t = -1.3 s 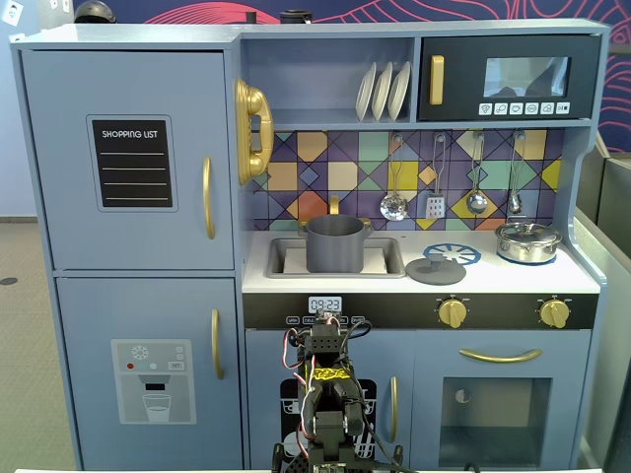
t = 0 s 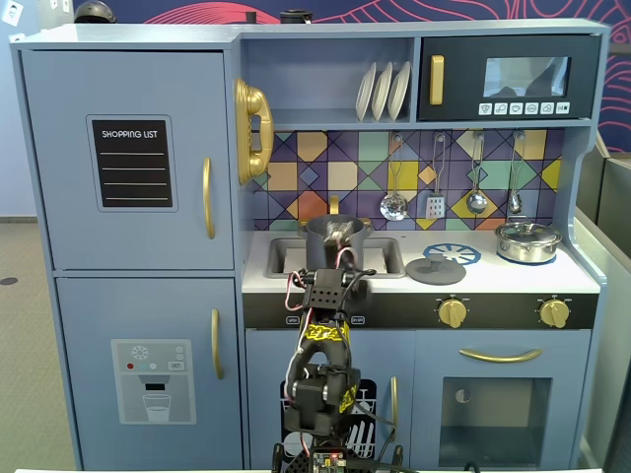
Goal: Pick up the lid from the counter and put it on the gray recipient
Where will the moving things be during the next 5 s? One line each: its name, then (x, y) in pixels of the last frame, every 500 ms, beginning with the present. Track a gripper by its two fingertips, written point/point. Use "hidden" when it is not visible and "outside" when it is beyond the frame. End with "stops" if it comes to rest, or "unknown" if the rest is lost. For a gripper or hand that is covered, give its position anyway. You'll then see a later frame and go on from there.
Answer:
gray pot lid: (436, 269) (436, 269) (436, 269) (436, 269) (436, 269) (436, 269) (428, 247) (404, 217) (366, 207) (343, 212) (336, 215)
black robot gripper: (342, 275)/(349, 275) (372, 274)/(384, 275) (402, 273)/(418, 275) (421, 269)/(440, 270) (428, 263)/(445, 265) (430, 261)/(442, 263) (424, 239)/(433, 241) (399, 210)/(408, 211) (360, 199)/(369, 201) (338, 203)/(347, 204) (331, 206)/(340, 206)

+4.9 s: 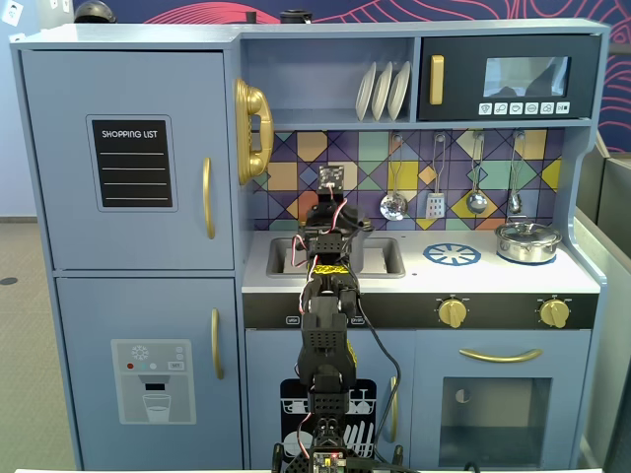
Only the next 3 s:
black robot gripper: (331, 205)/(340, 205) (331, 210)/(341, 210) (330, 214)/(343, 214) (326, 224)/(343, 224) (324, 270)/(335, 270) (325, 327)/(331, 327) (324, 340)/(330, 340)

